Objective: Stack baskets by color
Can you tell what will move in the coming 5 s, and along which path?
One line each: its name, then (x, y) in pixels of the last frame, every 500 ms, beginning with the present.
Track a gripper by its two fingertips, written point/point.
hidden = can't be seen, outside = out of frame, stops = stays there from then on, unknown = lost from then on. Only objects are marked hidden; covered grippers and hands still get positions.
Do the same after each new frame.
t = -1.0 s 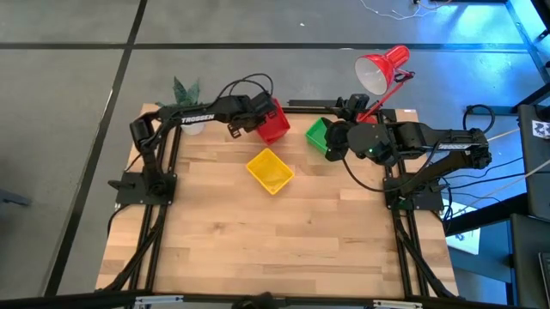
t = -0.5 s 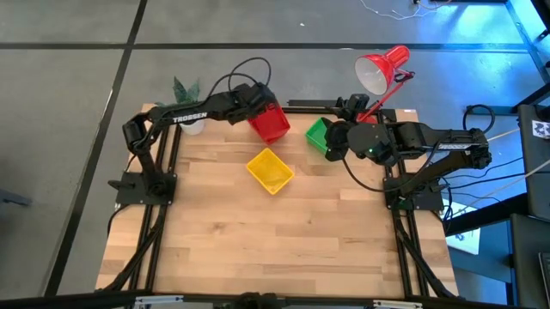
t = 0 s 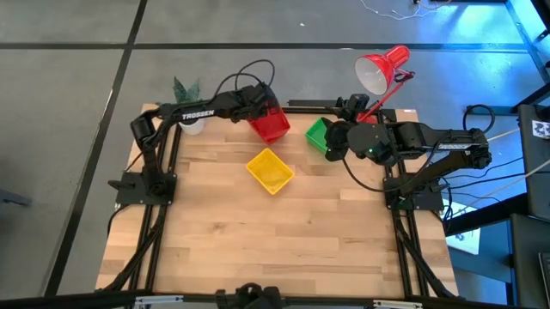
robot's left gripper: (261, 110)/(263, 109) (255, 112)/(258, 112) (257, 122)/(260, 122) (270, 106)/(273, 106) (274, 106)/(277, 106) (275, 106)/(277, 106) (249, 110)/(249, 110) (221, 122)/(221, 122) (212, 147)/(212, 147) (187, 155)/(187, 155) (171, 163)/(171, 163)
robot's right gripper: (323, 118)/(327, 108) (323, 118)/(327, 108) (323, 118)/(327, 108) (323, 117)/(327, 108) (323, 118)/(327, 108) (324, 113)/(328, 103) (341, 105)/(341, 105) (369, 143)/(369, 142) (375, 157)/(375, 157) (380, 166)/(380, 166) (383, 164)/(383, 164)

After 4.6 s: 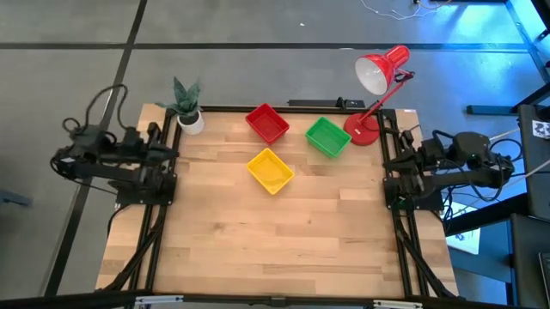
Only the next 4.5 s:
robot's left gripper: (181, 154)/(181, 154) (173, 164)/(173, 164) (197, 172)/(197, 172) (213, 178)/(213, 178) (218, 185)/(218, 185) stops
robot's right gripper: (381, 166)/(381, 166) (382, 164)/(382, 164) (363, 170)/(363, 170) (349, 179)/(349, 179) (348, 181)/(348, 181) stops

